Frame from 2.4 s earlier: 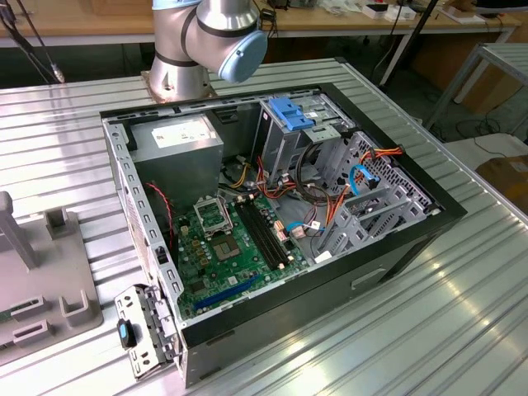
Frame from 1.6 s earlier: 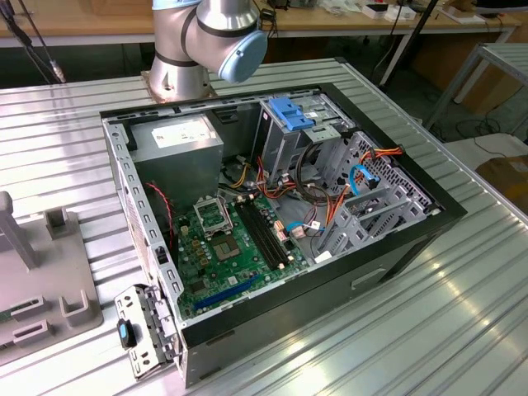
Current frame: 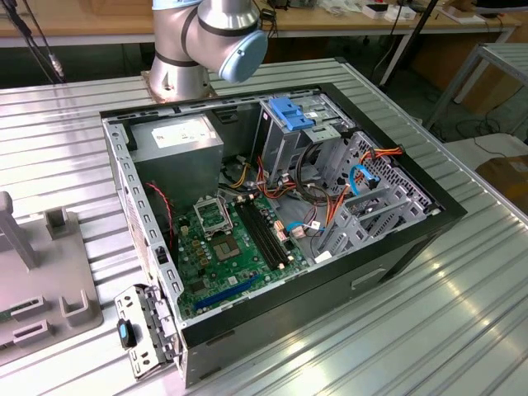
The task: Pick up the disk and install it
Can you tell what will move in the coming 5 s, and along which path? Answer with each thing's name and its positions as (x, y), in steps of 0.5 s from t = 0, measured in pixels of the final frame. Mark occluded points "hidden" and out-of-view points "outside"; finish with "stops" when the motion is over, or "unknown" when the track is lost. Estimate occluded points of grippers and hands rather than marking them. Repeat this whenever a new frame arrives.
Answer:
hard disk in blue caddy: hidden hidden hidden hidden hidden hidden hidden hidden (5, 84) (10, 68) (18, 58)

